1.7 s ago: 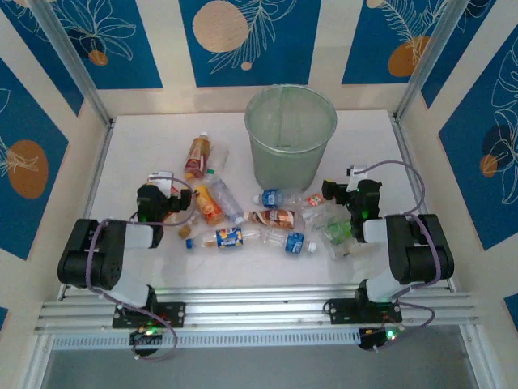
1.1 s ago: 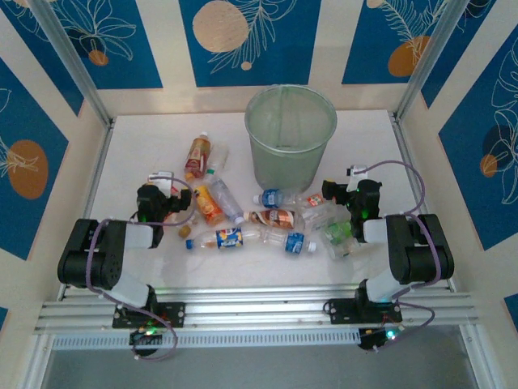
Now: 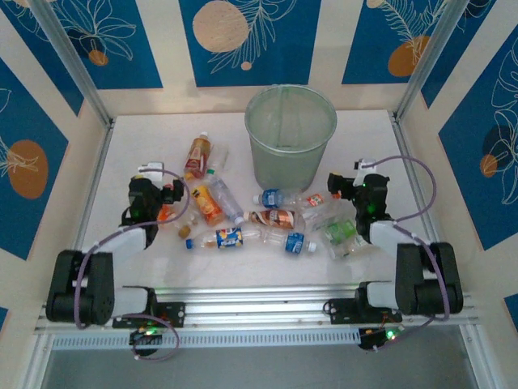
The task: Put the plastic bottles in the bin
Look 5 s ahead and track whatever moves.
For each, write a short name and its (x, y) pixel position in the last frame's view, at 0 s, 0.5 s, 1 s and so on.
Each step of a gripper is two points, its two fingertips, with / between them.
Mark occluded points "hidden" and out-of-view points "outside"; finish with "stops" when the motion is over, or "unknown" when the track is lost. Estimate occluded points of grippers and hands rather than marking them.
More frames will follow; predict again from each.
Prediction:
amber tea bottle with red label: (197, 156) (197, 156) (197, 156) (197, 156) (193, 155) (188, 153) (185, 141) (206, 104) (263, 77) (293, 92) (298, 108)
robot's left gripper: (147, 177)/(176, 177) (135, 159)/(165, 154) (166, 154)/(194, 151) (183, 153)/(203, 152) (183, 157)/(202, 156) (176, 163)/(196, 160) (176, 156)/(192, 153) (184, 109)/(202, 106) (253, 86)/(272, 91) (286, 108)/(302, 115) (286, 112)/(300, 122)
robot's right gripper: (336, 173)/(363, 175) (349, 166)/(377, 175) (341, 180)/(370, 190) (341, 184)/(371, 194) (341, 183)/(371, 193) (337, 184)/(368, 192) (337, 183)/(368, 192) (337, 183)/(368, 192) (337, 185)/(368, 194) (340, 165)/(372, 176) (338, 161)/(370, 172)

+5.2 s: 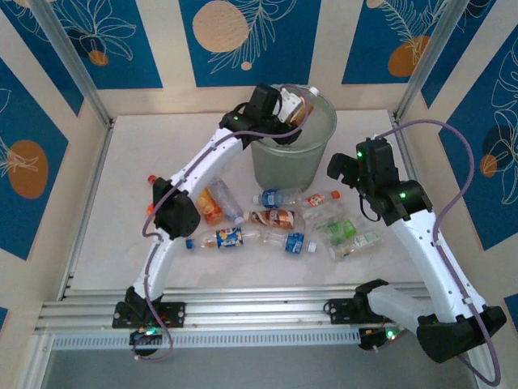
clear bottle with white and green label: (356, 245) (356, 245) (356, 245) (356, 245) (356, 245) (356, 245) (356, 245) (356, 245) (358, 246) (357, 243) (363, 227)
robot's left gripper: (284, 120)/(298, 131) (284, 125)/(298, 138) (283, 123)/(298, 138) (281, 104)/(302, 122) (265, 70)/(293, 90) (222, 116)/(253, 132) (210, 142)/(241, 155) (209, 150)/(239, 162) (199, 179)/(228, 190) stops
robot's right gripper: (338, 163)/(371, 174) (340, 163)/(373, 174) (341, 163)/(373, 174) (347, 172)/(377, 187) (347, 211)/(371, 228) (353, 234)/(372, 253) (358, 239)/(374, 260) (358, 234)/(371, 256) (355, 232)/(368, 253) (355, 230)/(367, 249) (363, 218)/(373, 232)

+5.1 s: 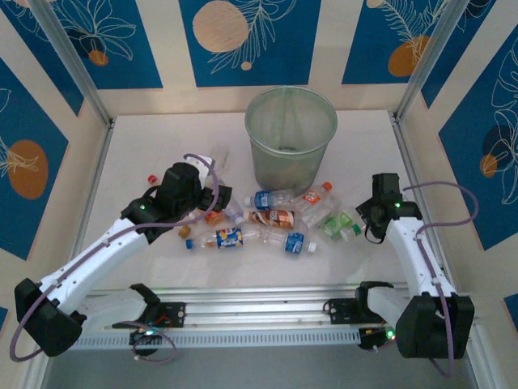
clear bottle with white and green label: (365, 224) (355, 143) (312, 81) (279, 107) (286, 126) (290, 129) (286, 135) (285, 133) hidden hidden hidden
robot's left gripper: (196, 178)/(226, 188) (195, 178)/(225, 187) (194, 178)/(225, 187) (193, 177)/(224, 186) (189, 176)/(221, 184) (183, 175)/(215, 182) (181, 174)/(214, 182) (180, 175)/(213, 183) (178, 176)/(211, 183) (172, 182)/(206, 188) (164, 187)/(198, 187)
robot's right gripper: (366, 212)/(376, 225) (352, 129)/(369, 137) (306, 75)/(324, 78) (272, 104)/(286, 100) (278, 126)/(290, 116) (282, 128)/(291, 116) (279, 138)/(286, 125) (276, 135)/(285, 118) (275, 135)/(285, 116) (277, 117)/(291, 97) (266, 117)/(293, 90)

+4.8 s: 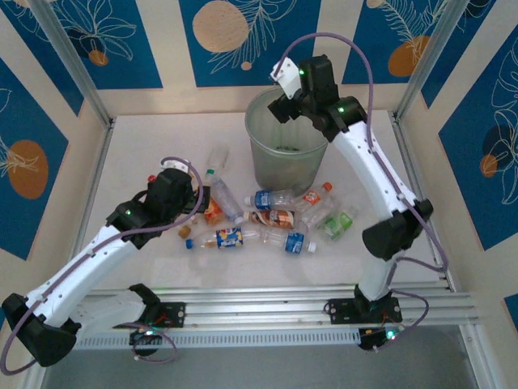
blue-capped bottle with colourful label: (225, 238) (225, 238) (225, 238) (225, 238) (225, 238) (225, 238) (225, 238) (224, 237) (223, 226) (225, 194) (253, 130)
robot's left gripper: (168, 186)/(202, 189) (149, 196)/(181, 188) (130, 201)/(160, 186) (104, 208)/(134, 187) (91, 209)/(121, 186) (90, 209)/(120, 187) (89, 209)/(121, 187) (89, 209)/(121, 187) (90, 207)/(121, 185) (91, 206)/(122, 184) (101, 199)/(132, 179)
robot's right gripper: (276, 102)/(300, 80) (248, 170)/(270, 141) (239, 229)/(250, 202) (228, 248)/(234, 223) (223, 248)/(228, 223) (221, 251)/(224, 227) (222, 250)/(225, 228) (222, 247)/(224, 233) (219, 239)/(220, 227) (221, 204)/(224, 192) (243, 130)/(253, 119)

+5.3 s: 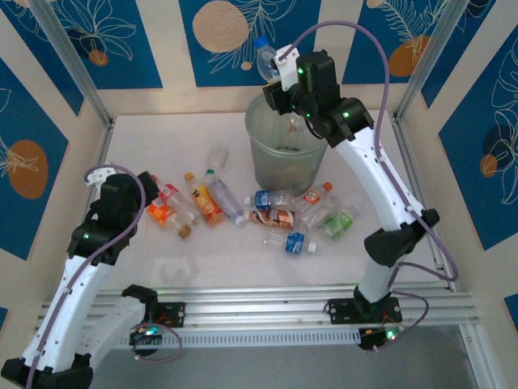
blue-capped bottle with colourful label: (278, 88) (281, 101) (285, 110) (288, 119) (285, 129) (287, 141) (290, 148) stops
robot's left gripper: (111, 197)/(141, 178) (113, 195)/(144, 178) (113, 195)/(144, 178) (113, 196)/(144, 178) (112, 195)/(143, 177) (111, 195)/(142, 178) (112, 194)/(144, 177) (114, 193)/(146, 177) (114, 193)/(146, 177) (126, 189)/(157, 176) (137, 182)/(166, 170)
robot's right gripper: (268, 88)/(281, 82) (273, 104)/(282, 96) (282, 113)/(288, 103) (284, 123)/(289, 113) (284, 133)/(290, 117) (284, 137)/(292, 115) (282, 133)/(289, 117) (266, 143)/(272, 129) (265, 144)/(271, 131) (269, 133)/(281, 115) (282, 104)/(309, 83)

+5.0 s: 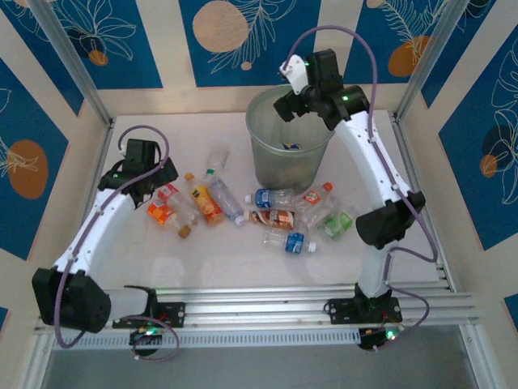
clear cola bottle with red cap: (176, 201) (176, 201) (176, 201) (176, 201) (176, 201) (177, 200) (175, 193) (171, 179) (178, 163) (206, 126) (257, 65)
robot's left gripper: (137, 182)/(166, 170) (137, 182)/(157, 167) (144, 180)/(157, 167) (148, 185)/(160, 173) (152, 182)/(160, 173) (154, 180)/(158, 175) (152, 173)/(156, 168) (146, 154)/(149, 149) (150, 133)/(154, 129) (176, 76)/(181, 74) (246, 21)/(252, 21)
robot's right gripper: (283, 104)/(309, 82) (298, 115)/(331, 101) (294, 133)/(328, 121) (294, 138)/(328, 125) (292, 140)/(325, 127) (294, 139)/(327, 127) (294, 140)/(327, 128) (293, 139)/(326, 128) (302, 140)/(336, 133) (332, 145)/(368, 149) (332, 147)/(367, 152)

